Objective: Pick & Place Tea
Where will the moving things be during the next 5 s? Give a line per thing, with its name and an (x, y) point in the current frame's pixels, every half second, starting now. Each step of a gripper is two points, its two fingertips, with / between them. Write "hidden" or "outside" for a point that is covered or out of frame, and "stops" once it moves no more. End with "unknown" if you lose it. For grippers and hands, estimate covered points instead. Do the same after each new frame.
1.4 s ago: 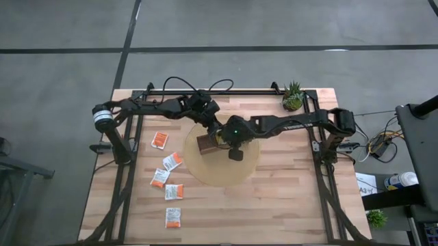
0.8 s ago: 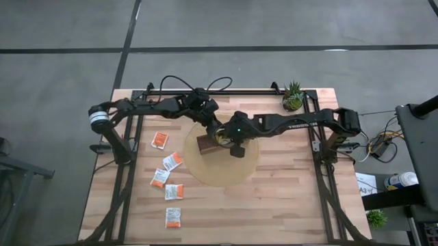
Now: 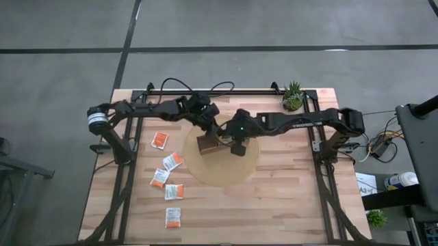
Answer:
robot's left gripper: (224, 132)/(224, 132) (225, 131)/(225, 131) (226, 130)/(226, 130) (225, 133)/(225, 133) (226, 131)/(226, 131) (225, 131)/(225, 131) (221, 135)/(221, 135) (218, 130)/(218, 130) (221, 119)/(221, 119) (225, 123)/(225, 123) (225, 128)/(225, 128)
robot's right gripper: (227, 134)/(227, 134) (237, 127)/(237, 127) (241, 120)/(241, 120) (243, 123)/(243, 123) (243, 123)/(243, 123) (241, 122)/(241, 122) (241, 122)/(241, 122) (241, 122)/(241, 122) (241, 122)/(241, 122) (246, 123)/(246, 123) (264, 116)/(264, 116)

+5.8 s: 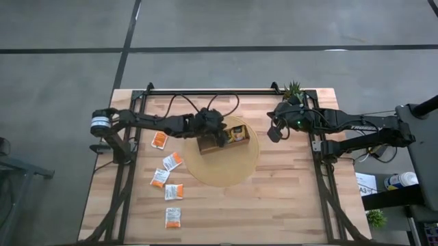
robot's left gripper: (227, 125)/(227, 125) (225, 135)/(225, 135) (223, 138)/(223, 138) (223, 136)/(223, 136) (207, 140)/(207, 140) (178, 137)/(178, 137) (168, 143)/(169, 145) (163, 150)/(166, 159) (163, 154)/(169, 159) (160, 147)/(168, 151) (159, 145)/(166, 149)

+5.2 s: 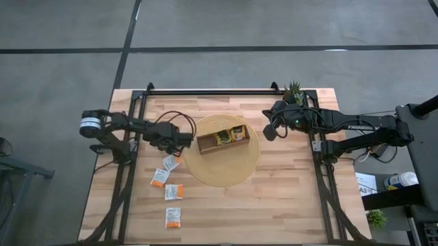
robot's left gripper: (159, 143)/(167, 147) (162, 145)/(170, 148) (160, 145)/(169, 145) (159, 145)/(168, 145) (163, 146)/(166, 146) (167, 143)/(167, 143) (177, 137)/(177, 137) (198, 133)/(198, 133) (204, 139)/(204, 139) (202, 147)/(202, 147) (201, 148)/(201, 148)
robot's right gripper: (262, 112)/(262, 112) (262, 111)/(262, 111) (261, 109)/(262, 108) (261, 108)/(261, 108) (261, 108)/(262, 108) (262, 108)/(262, 108) (258, 112)/(258, 112) (247, 123)/(247, 120) (228, 134)/(228, 127) (217, 138)/(214, 130) (211, 138)/(208, 130)

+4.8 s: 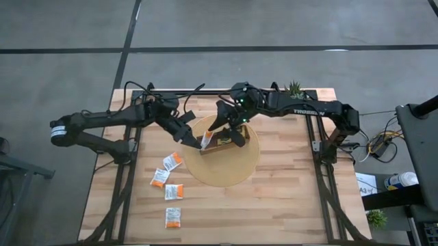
orange and white tea bag: (206, 140) (207, 140) (207, 139) (208, 140) (215, 140) (220, 129) (222, 107) (221, 103) stops
robot's left gripper: (202, 147)/(202, 147) (202, 147)/(202, 147) (203, 146)/(203, 146) (203, 146)/(203, 146) (203, 144)/(203, 144) (207, 139)/(206, 140) (214, 110)/(214, 114) (214, 103)/(214, 108) (213, 100)/(213, 105) (213, 102)/(213, 106) (213, 106)/(213, 106)
robot's right gripper: (212, 139)/(209, 131) (211, 137)/(208, 130) (211, 139)/(207, 132) (209, 137)/(209, 136) (219, 137)/(219, 136) (224, 130)/(224, 130) (229, 102)/(229, 102) (228, 101)/(228, 100) stops

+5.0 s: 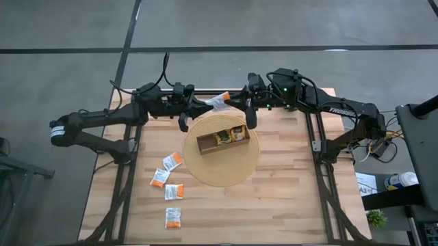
orange and white tea bag: (218, 102) (217, 109) (214, 120) (209, 128) (207, 134) stops
robot's left gripper: (213, 106)/(213, 106) (214, 111)/(214, 111) (208, 118)/(208, 118) (202, 128)/(202, 128) (202, 132)/(202, 132) (201, 133)/(201, 133) (202, 133)/(202, 133) (198, 130)/(198, 132) (200, 126)/(200, 128) (198, 124)/(200, 128) (195, 131)/(197, 135)
robot's right gripper: (225, 101)/(225, 99) (234, 106)/(233, 98) (259, 94)/(260, 86) (254, 100)/(256, 92) (254, 100)/(256, 92) (254, 100)/(256, 93) (254, 101)/(256, 93) (254, 101)/(256, 94) stops

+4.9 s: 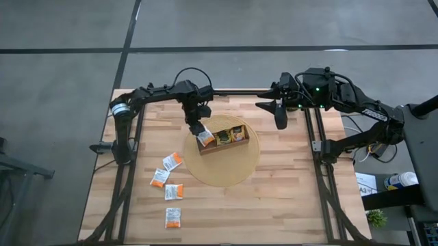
robot's left gripper: (196, 130)/(198, 135) (197, 131)/(199, 135) (201, 131)/(202, 133) (200, 134)/(200, 134) (201, 129)/(201, 129) (200, 131)/(200, 131) (200, 132)/(200, 132) (200, 134)/(200, 135) (200, 130)/(201, 134) (196, 131)/(198, 135) (180, 140)/(183, 144)

